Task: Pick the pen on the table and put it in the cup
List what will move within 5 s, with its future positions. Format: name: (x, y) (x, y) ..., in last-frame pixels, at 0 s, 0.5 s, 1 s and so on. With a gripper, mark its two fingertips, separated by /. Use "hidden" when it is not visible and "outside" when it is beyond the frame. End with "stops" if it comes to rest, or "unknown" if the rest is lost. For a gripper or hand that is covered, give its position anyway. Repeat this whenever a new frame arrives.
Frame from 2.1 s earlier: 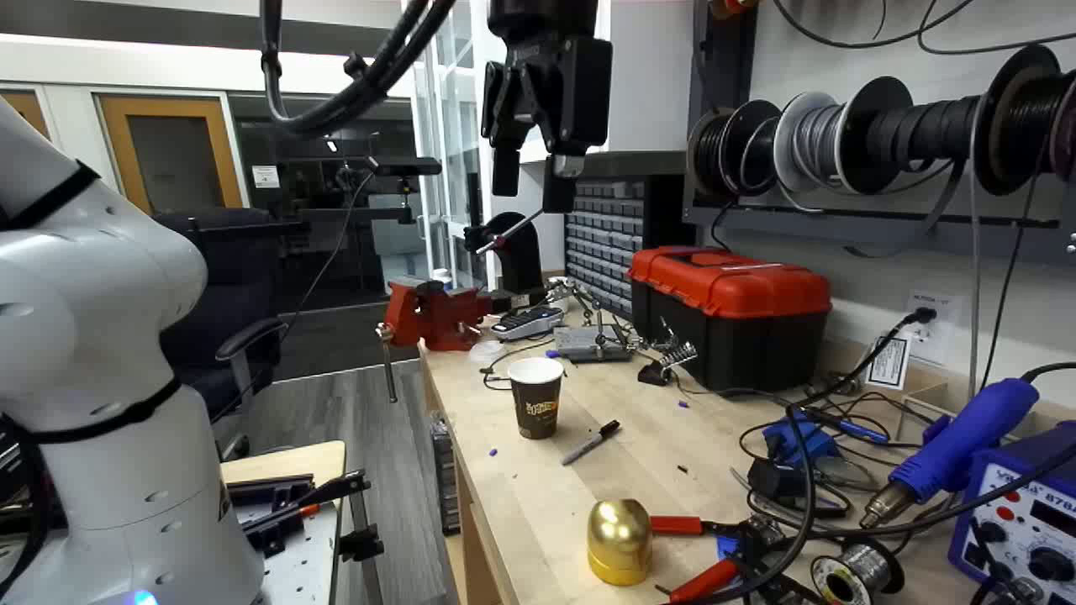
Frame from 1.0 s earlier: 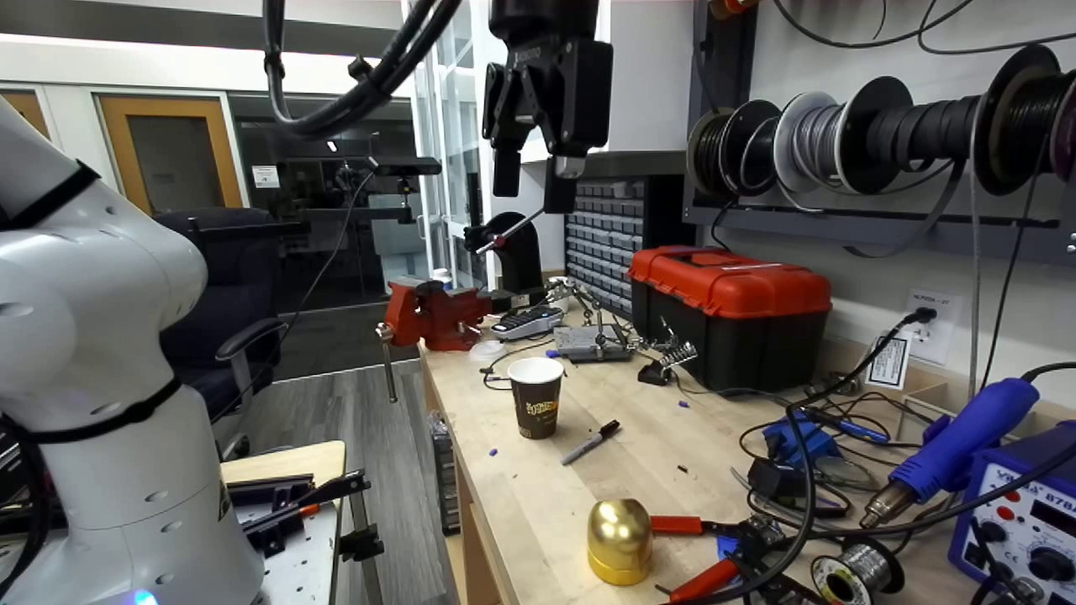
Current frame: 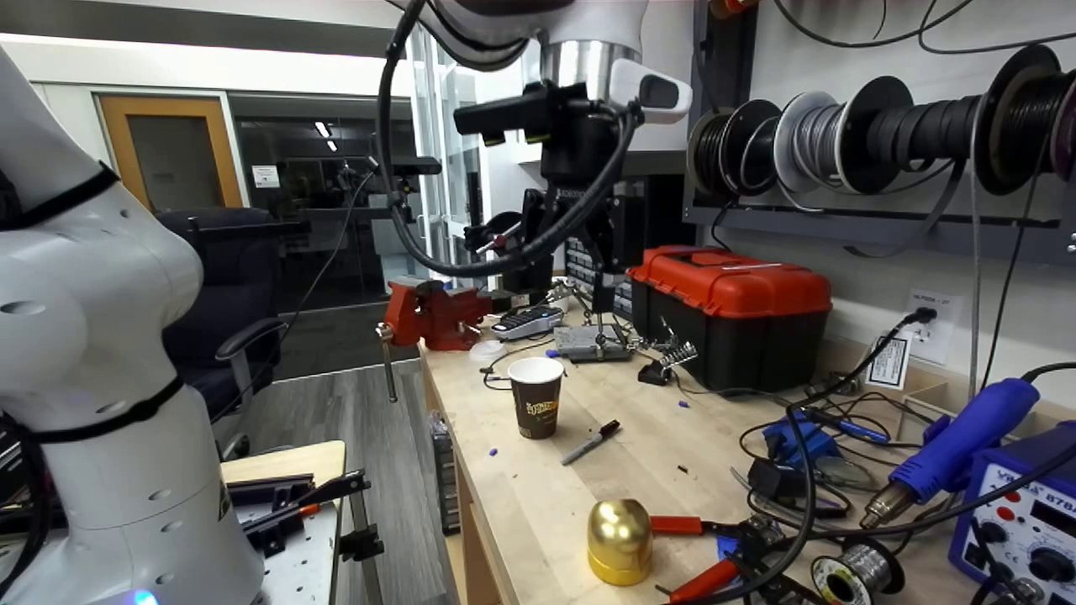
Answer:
gripper: (600, 312)/(544, 292) (616, 356)/(560, 336) (602, 368)/(548, 348) (579, 394)/(526, 375) (570, 402)/(517, 383) (582, 396)/(529, 379) (607, 395)/(553, 380) (626, 398)/(571, 385) (633, 412)/(580, 399) stops

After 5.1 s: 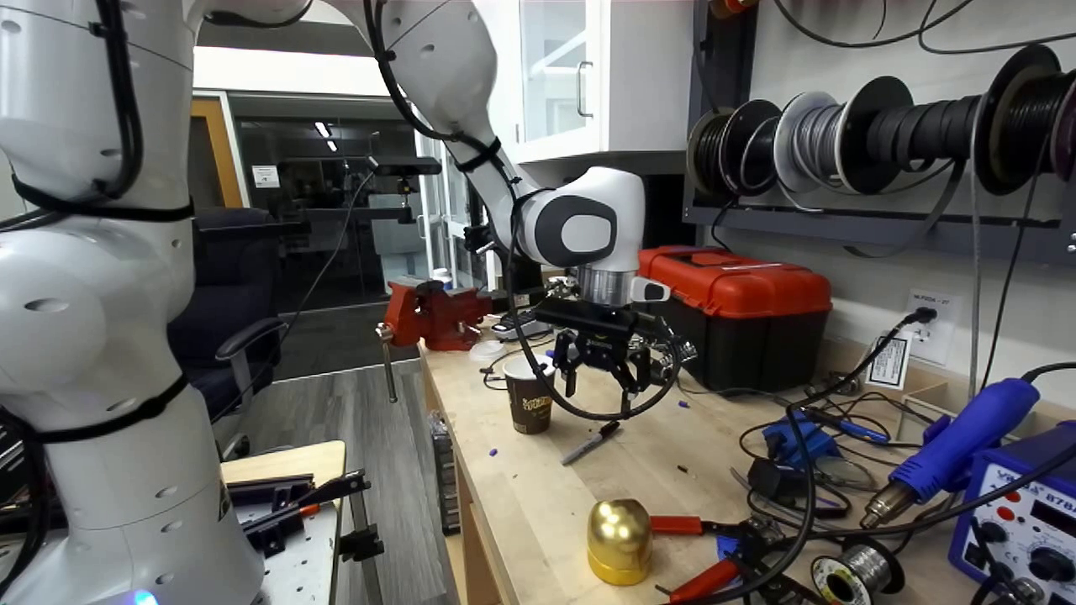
gray marker pen with black cap: (590, 442) (590, 442) (590, 442) (590, 442) (590, 442) (590, 442) (591, 440) (595, 431) (599, 423) (601, 404) (599, 365)
gripper: (623, 411)/(573, 397) (616, 407)/(568, 393) (626, 405)/(577, 391) (629, 419)/(579, 403) (620, 440)/(571, 421) (614, 449)/(570, 430) (607, 445)/(586, 436) (601, 444)/(594, 441) (605, 437)/(598, 434) (615, 406)/(608, 403) (613, 367)/(606, 365)

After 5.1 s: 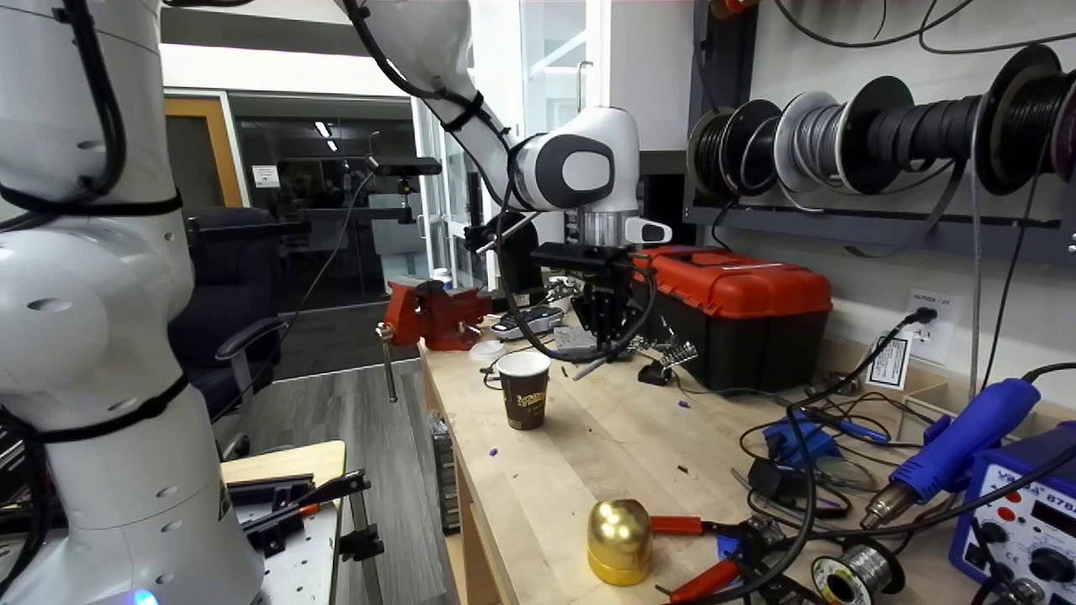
gray marker pen with black cap: (599, 360) (579, 337) (560, 315) (542, 313) (546, 316) (542, 316) (539, 316) (532, 318) (519, 326) stops
gripper: (612, 362)/(605, 360) (602, 328)/(596, 327) (580, 310)/(574, 309) (561, 307)/(555, 305) (566, 313)/(560, 311) (571, 313)/(565, 313) (563, 305)/(556, 304) (541, 310)/(535, 309) (531, 313)/(524, 312) stops

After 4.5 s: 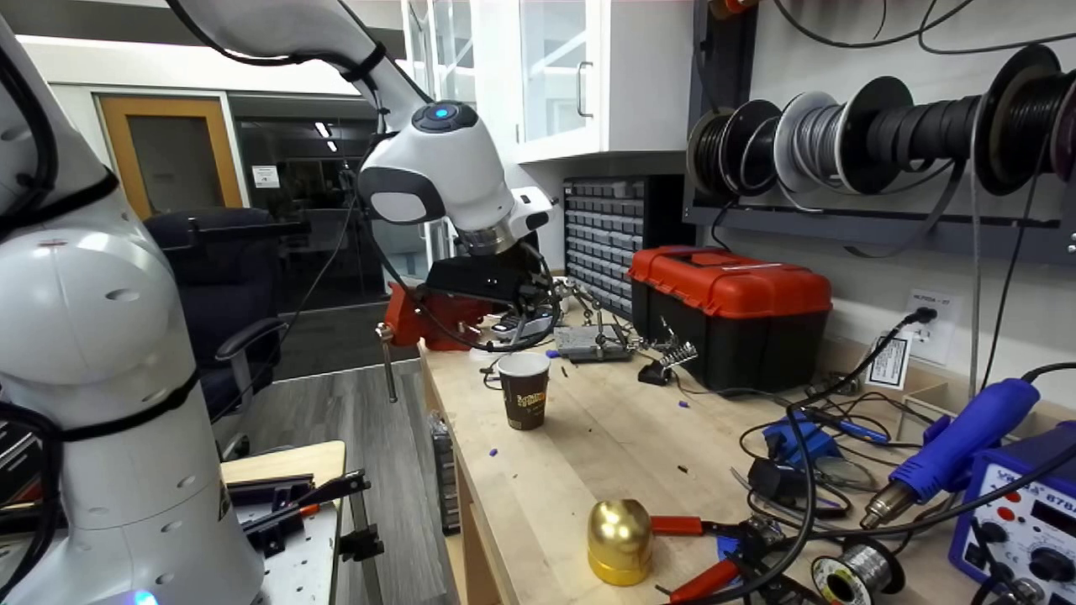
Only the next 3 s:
gray marker pen with black cap: (519, 329) (526, 331) (530, 337) (530, 347) (530, 360) (527, 372) (525, 383)
gripper: (530, 316)/(523, 315) (538, 319)/(531, 318) (539, 321)/(532, 319) (539, 333)/(531, 331) (548, 341)/(518, 333) (559, 334)/(515, 322) (560, 333)/(516, 321)

